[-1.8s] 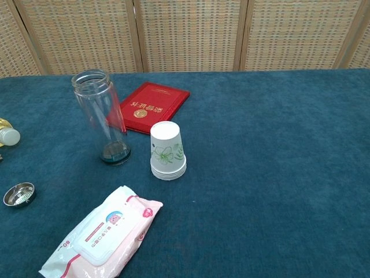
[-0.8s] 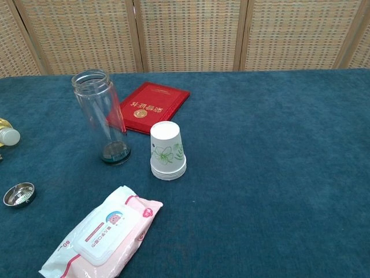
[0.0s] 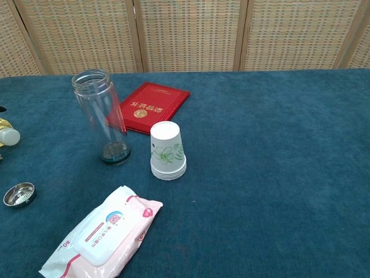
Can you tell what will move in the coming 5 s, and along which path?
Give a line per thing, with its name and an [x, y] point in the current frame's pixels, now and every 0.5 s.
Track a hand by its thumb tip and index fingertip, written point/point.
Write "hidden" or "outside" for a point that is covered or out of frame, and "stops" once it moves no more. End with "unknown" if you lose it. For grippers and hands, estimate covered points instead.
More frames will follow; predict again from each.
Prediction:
metal tea strainer: [20, 195] [20, 195] [20, 195] [20, 195] [20, 195] [19, 196] [19, 193] [18, 164] [15, 131] [48, 72] [80, 66]
robot hand: outside [0, 176]/[9, 167] [1, 186]/[16, 177] [6, 192]/[22, 184] [11, 193]/[21, 189] [12, 193]/[16, 191] [14, 188]/[16, 186] [12, 157]/[13, 155] [9, 121]/[10, 119] [43, 61]/[45, 59] [76, 54]/[78, 53]

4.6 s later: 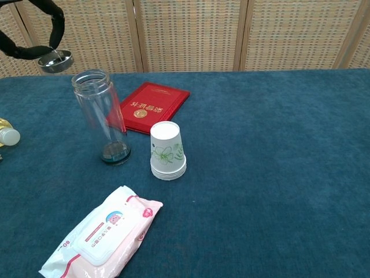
metal tea strainer: [56, 61] [86, 67] [88, 72] [91, 77] [91, 82] stops
robot hand: [51, 50]/[53, 48] [83, 55]/[84, 54] [87, 61]/[89, 59] [90, 67]/[92, 65] [88, 70]/[94, 66] [84, 63]/[107, 47] [72, 65]/[105, 37] [33, 76]/[79, 50] [29, 69]/[68, 66] [43, 77]/[76, 76] [54, 81]/[85, 80]

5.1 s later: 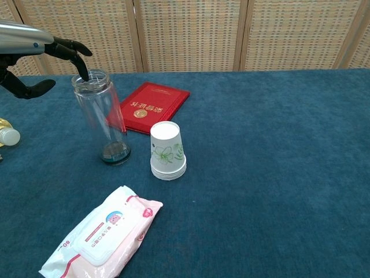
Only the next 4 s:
robot hand: [55, 82]/[87, 81] [59, 87]/[87, 85] [59, 86]/[85, 87] [56, 82]/[82, 85] [57, 84]/[81, 87] [55, 81]/[78, 85] [49, 63]/[75, 68] [29, 58]/[30, 44] outside

